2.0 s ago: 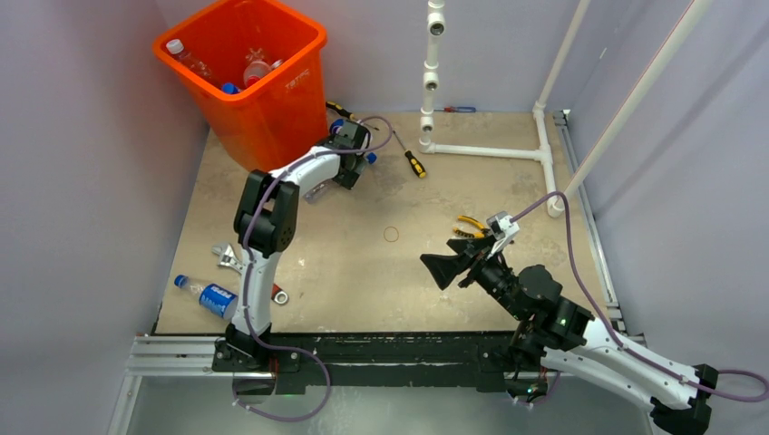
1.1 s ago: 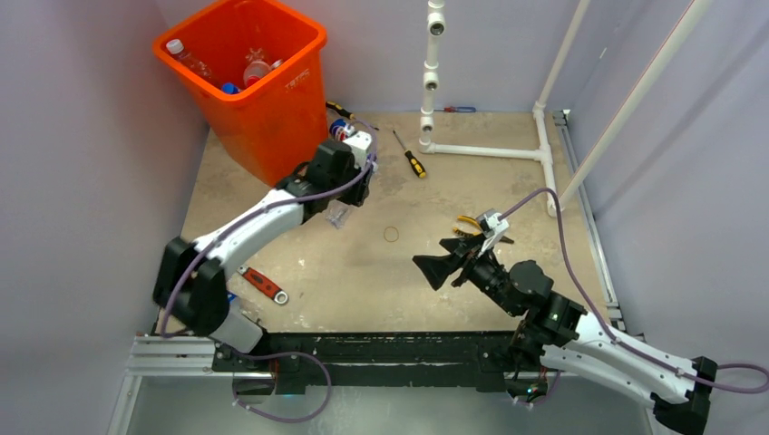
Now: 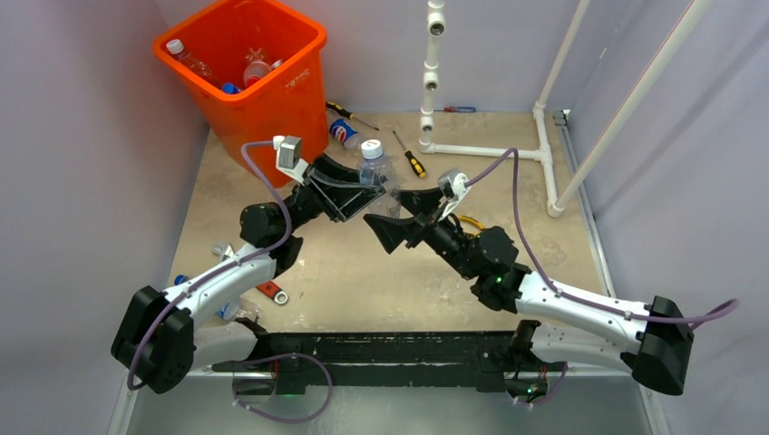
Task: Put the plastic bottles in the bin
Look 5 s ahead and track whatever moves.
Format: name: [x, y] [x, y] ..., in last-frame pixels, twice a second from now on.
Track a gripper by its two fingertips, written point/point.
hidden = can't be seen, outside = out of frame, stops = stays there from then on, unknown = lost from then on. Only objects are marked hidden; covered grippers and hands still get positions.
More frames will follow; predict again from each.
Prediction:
clear bottle with white cap: [380, 184] [389, 186] [407, 204] [404, 204] [405, 205] [401, 192] [377, 125] hidden hidden hidden [266, 73]
robot's left gripper: [385, 178]/[384, 187] [391, 178]/[391, 198] [373, 136]/[385, 169] [403, 157]/[409, 171] [405, 170]/[409, 182] [408, 172]/[411, 182] [338, 55]/[353, 64] outside outside [257, 13]/[270, 11] outside
robot's right gripper: [366, 213]/[391, 190] [370, 210]/[381, 198] [393, 227]/[405, 212] [393, 231]/[405, 216] [393, 229]/[404, 215] [387, 236]/[410, 209] [405, 239]/[428, 206] [398, 239]/[423, 209] [393, 246]/[415, 216] stops

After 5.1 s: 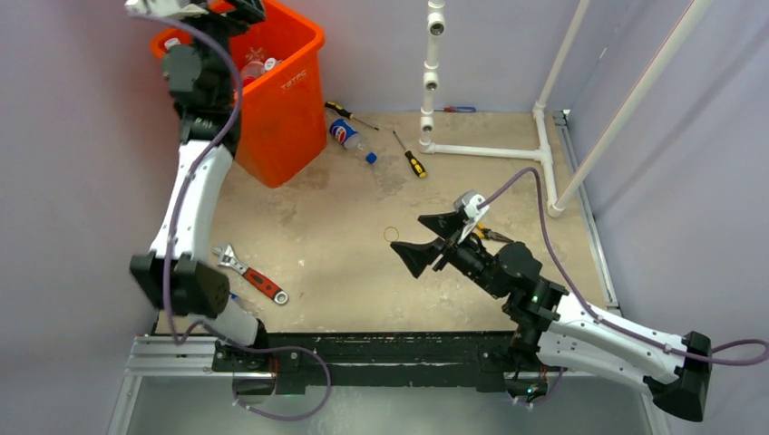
Pepsi bottle with blue cap: [350, 138] [350, 138] [350, 138] [350, 138] [350, 138] [350, 138] [352, 140] [367, 153] [382, 167] [388, 178] [378, 184]
robot's left gripper: outside [239, 123]/[276, 116] [279, 200]/[308, 196] [285, 208]/[314, 206] [288, 212]/[317, 210] [290, 214]/[319, 213] [290, 215]/[319, 213] [293, 216]/[321, 213] [295, 194]/[323, 191] [341, 179]/[357, 175] [362, 178]/[376, 178]
robot's right gripper: [392, 241]/[417, 217] [374, 218]/[403, 211] [366, 173]/[394, 169] [360, 169]/[386, 162] [354, 165]/[380, 158] [354, 161]/[378, 154] [360, 163]/[371, 159] [372, 180]/[381, 177] [381, 213]/[392, 208] [413, 221]/[423, 214] [405, 229]/[414, 221]

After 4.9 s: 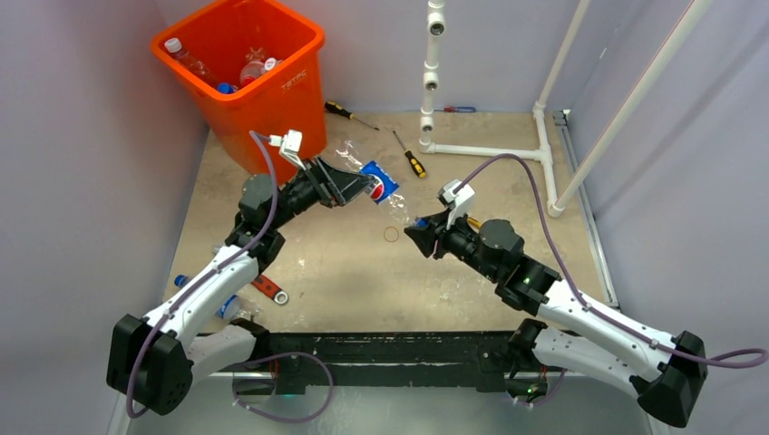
Pepsi bottle with blue cap: [379, 184] [374, 189] [359, 176] [335, 162] [332, 164] [338, 152] [358, 119] [337, 94] [302, 79] [284, 64] [265, 49]
robot's left gripper: [360, 177]/[373, 177] [377, 175]/[381, 175] [363, 162]/[361, 161] [335, 144]/[324, 145] [334, 145]/[323, 146] [331, 148]/[320, 149] [315, 155]/[294, 159] [326, 182]/[336, 170] [325, 214]/[341, 202] [321, 227]/[339, 216] [319, 231]/[340, 222]
robot's right gripper: [406, 228]/[415, 220] [402, 232]/[411, 223] [416, 228]/[438, 200] [410, 207]/[423, 181] [390, 185]/[396, 163] [373, 177]/[377, 167] [392, 167]/[398, 158] [374, 103]/[386, 92] [318, 86]/[331, 75] [279, 67]/[292, 58] [265, 61]/[303, 41]

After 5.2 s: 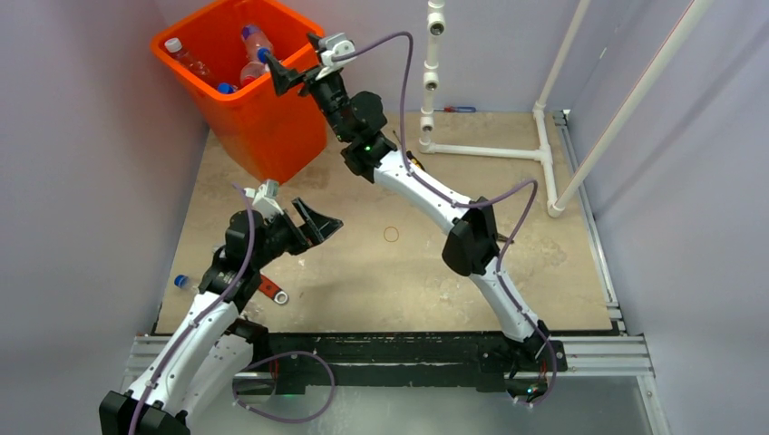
Pepsi bottle with blue cap: [215, 298] [215, 298] [215, 298] [215, 298] [215, 298] [215, 291] [214, 261] [231, 221] [300, 185] [353, 161] [365, 162]
robot's left gripper: [319, 232]/[340, 222] [290, 224]/[317, 208] [228, 237]/[258, 209] [189, 273]/[212, 241] [194, 295]/[213, 263] [205, 309]/[218, 281] [207, 300]/[214, 282] [198, 223]/[207, 202] [274, 145]/[286, 141] [357, 148]/[363, 158] [368, 154]/[373, 169]
robot's right gripper: [265, 53]/[304, 33] [331, 94]/[368, 68] [357, 211]/[384, 193] [361, 238]/[385, 220] [368, 245]/[389, 226] [372, 238]/[393, 218] [373, 237]/[395, 217] [370, 240]/[392, 221] [365, 249]/[383, 225] [360, 213]/[378, 187] [343, 200]/[354, 184]

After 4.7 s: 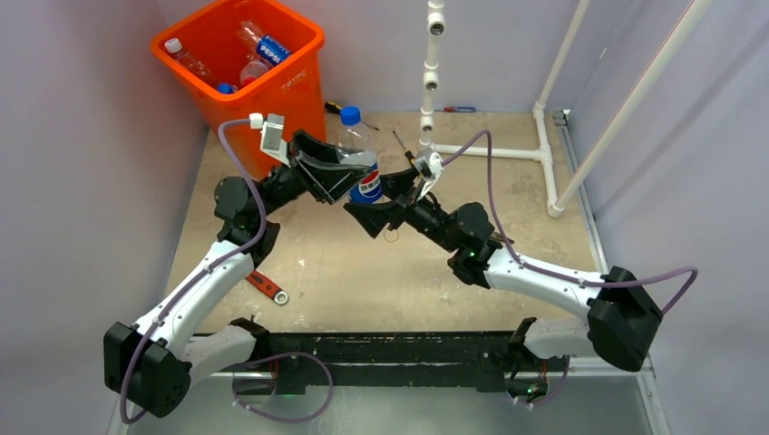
Pepsi bottle with blue cap: [359, 165] [370, 160] [375, 160] [374, 161] [374, 166] [378, 176] [412, 196] [450, 213] stops
robot's left gripper: [366, 153]/[370, 166] [358, 135]/[374, 156] [351, 99]/[378, 112] [366, 116]/[382, 122] [356, 103]/[371, 108] [326, 50]/[327, 50] [334, 118]/[358, 124] [357, 155]/[383, 162] [393, 171]/[413, 187] [419, 175]/[421, 206] [437, 200]/[430, 229]
robot's right gripper: [346, 202]/[364, 178] [350, 195]/[361, 181] [362, 185]/[377, 174] [362, 187]/[378, 177] [372, 191]/[403, 167] [416, 222]/[442, 196] [401, 231]/[431, 218] [421, 222]/[450, 223] [455, 211]/[477, 228] [468, 201]/[488, 214] [471, 202]/[494, 211]

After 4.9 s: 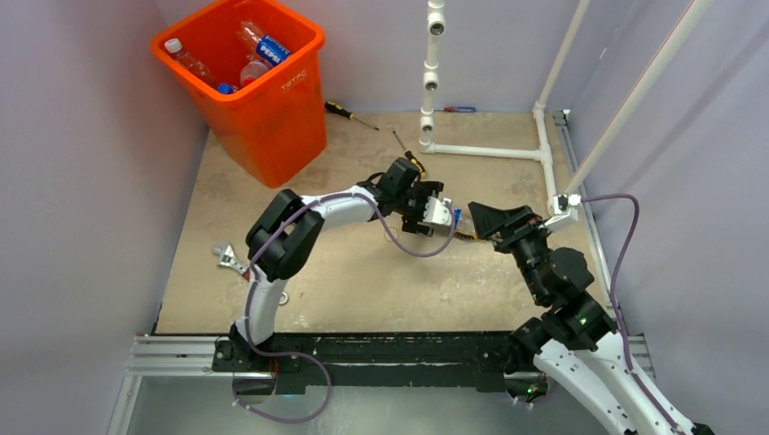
Pepsi bottle with blue cap: [449, 213] [445, 210] [435, 185] [414, 180] [393, 181] [388, 175] [369, 124] [345, 58] [318, 25] [304, 40] [287, 44]
robot's left gripper: [435, 198]/[429, 227] [440, 201]/[436, 217] [420, 187]/[421, 202] [390, 178]/[398, 196] [384, 184]/[394, 201] [379, 180]/[389, 196] [305, 171]/[344, 184] [241, 200]/[280, 193] [259, 204]/[298, 199] [276, 202]/[314, 200] [273, 202]/[311, 201]
robot's right gripper: [471, 202]/[493, 211] [471, 203]/[494, 211] [479, 182]/[506, 189] [457, 144]/[484, 146] [410, 136]/[431, 130] [408, 136]/[412, 135] [422, 104]/[428, 100] [392, 42]/[397, 38] [349, 13]/[356, 9] [318, 34]/[339, 21] [289, 50]/[313, 33]

